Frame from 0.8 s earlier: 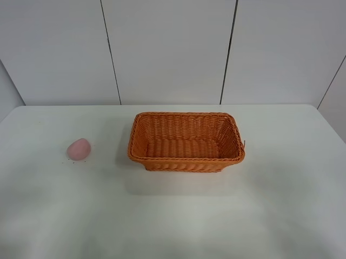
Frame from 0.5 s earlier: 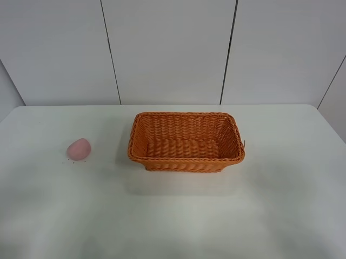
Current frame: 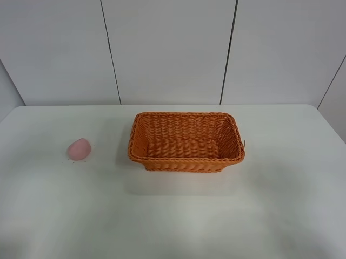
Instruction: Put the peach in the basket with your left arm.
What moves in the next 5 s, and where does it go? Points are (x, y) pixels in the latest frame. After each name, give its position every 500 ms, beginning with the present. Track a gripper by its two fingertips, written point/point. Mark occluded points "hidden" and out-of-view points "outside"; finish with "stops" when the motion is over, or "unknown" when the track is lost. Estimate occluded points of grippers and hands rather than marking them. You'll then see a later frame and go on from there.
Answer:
pink peach: (79, 149) (79, 149) (79, 149) (79, 149) (83, 135) (89, 113) (118, 102) (173, 132) (186, 147) stops
black gripper: outside (3, 113)/(40, 113) (30, 128)/(61, 129) (57, 144)/(82, 145) (72, 133)/(92, 136) (80, 109)/(96, 113) (112, 97)/(124, 103) (169, 127)/(178, 133) (173, 131)/(192, 140) (142, 107)/(166, 115) (91, 82)/(115, 86)

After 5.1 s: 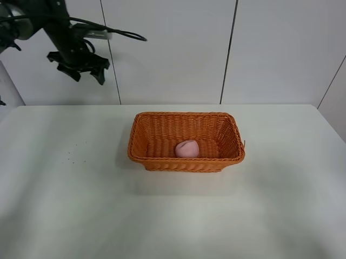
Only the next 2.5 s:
black gripper: (77, 81)/(102, 85) (61, 86)/(86, 88) (35, 85)/(65, 86) outside outside outside

